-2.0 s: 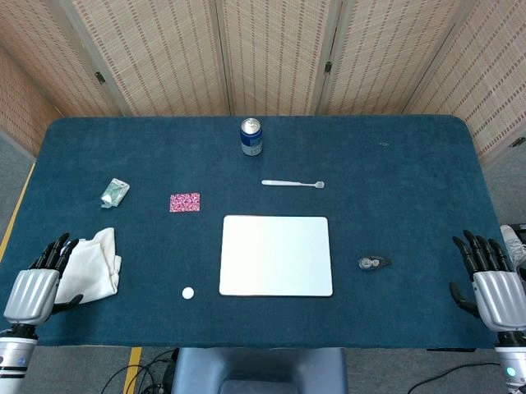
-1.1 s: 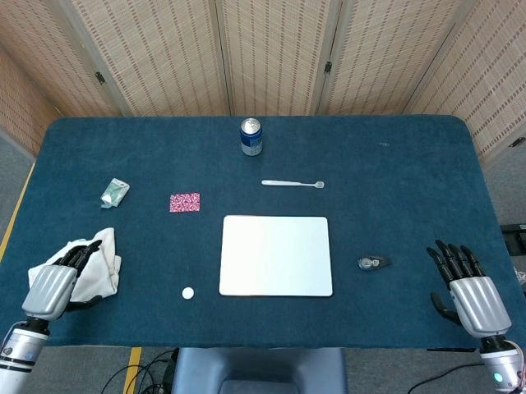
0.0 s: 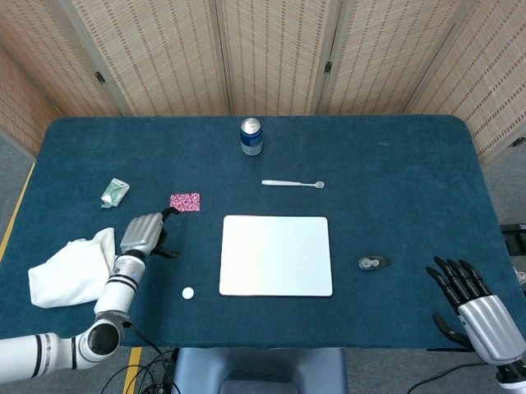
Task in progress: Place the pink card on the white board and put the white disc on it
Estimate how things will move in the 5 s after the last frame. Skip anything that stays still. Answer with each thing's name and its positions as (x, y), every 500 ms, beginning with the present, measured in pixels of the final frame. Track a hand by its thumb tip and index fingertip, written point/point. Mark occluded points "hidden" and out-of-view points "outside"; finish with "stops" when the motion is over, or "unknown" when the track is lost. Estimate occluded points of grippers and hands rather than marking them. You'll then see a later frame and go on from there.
pink patterned card: (185, 203) (185, 203) (185, 203) (185, 203) (185, 203) (185, 204) (184, 204) (192, 211) (213, 231) (253, 260) (277, 263)
left robot hand: (179, 254)/(180, 213) (182, 228)/(177, 194) (196, 224)/(194, 196) (196, 218)/(195, 192) (188, 217)/(187, 192) (188, 215)/(186, 194) (186, 215)/(185, 194) (193, 222)/(193, 201) (214, 244)/(214, 220) (252, 272)/(253, 248) (276, 276)/(278, 251)
right robot hand: (435, 314)/(427, 268) (436, 311)/(427, 265) (438, 305)/(431, 259) (439, 300)/(434, 254) (442, 298)/(437, 251) (443, 298)/(438, 252) (441, 299)/(436, 253) (440, 307)/(433, 260) (442, 324)/(434, 277) (459, 346)/(453, 299) (465, 352)/(460, 305)

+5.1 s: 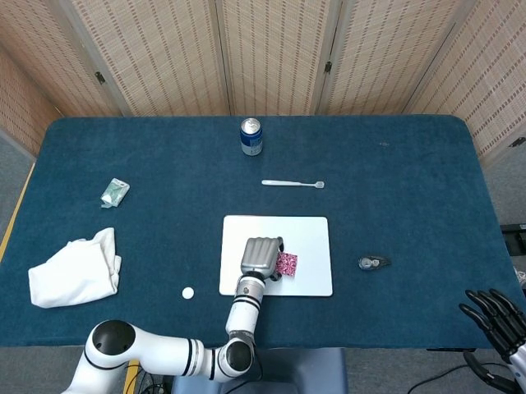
small white disc: (188, 293) (188, 293) (188, 293) hidden (188, 293) (188, 293) (187, 292) (187, 292) (187, 293) (191, 291) (213, 284)
left robot hand: (280, 275)/(282, 250) (274, 273)/(277, 246) (252, 287)/(255, 258) (213, 299)/(214, 271) (199, 306)/(200, 278) (194, 303)/(194, 281) (189, 300)/(188, 282) (191, 300)/(189, 283) (191, 301)/(189, 284) (195, 299)/(192, 282) (217, 291)/(214, 275)
right robot hand: (465, 352)/(460, 305) (461, 347)/(455, 299) (452, 351)/(443, 305) (444, 361)/(432, 318) (447, 365)/(437, 324) (447, 361)/(437, 320) (446, 360)/(437, 318) (448, 358)/(439, 316) (448, 357)/(439, 316) (450, 356)/(442, 314) (461, 352)/(459, 309)

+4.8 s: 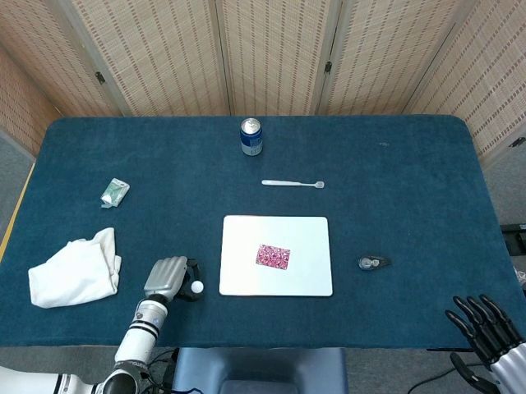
small white disc: (197, 287) (238, 278) (268, 272) (281, 264) (282, 260) (283, 259) (281, 257) (276, 256) stops
left robot hand: (201, 295)/(197, 278) (241, 286)/(238, 270) (270, 280)/(269, 264) (283, 272)/(283, 256) (283, 268)/(283, 252) (284, 266)/(285, 251) (282, 265)/(283, 250) (276, 263)/(279, 249) (273, 267)/(280, 249) (264, 277)/(275, 246) (207, 274)/(224, 221)
right robot hand: (453, 354)/(446, 311) (474, 350)/(479, 307) (495, 348)/(507, 302) (496, 336)/(506, 289) (496, 330)/(509, 283) (498, 330)/(512, 282) (500, 331)/(513, 282) (498, 330)/(510, 282) (493, 331)/(503, 284) (481, 336)/(486, 289) (469, 335)/(468, 288)

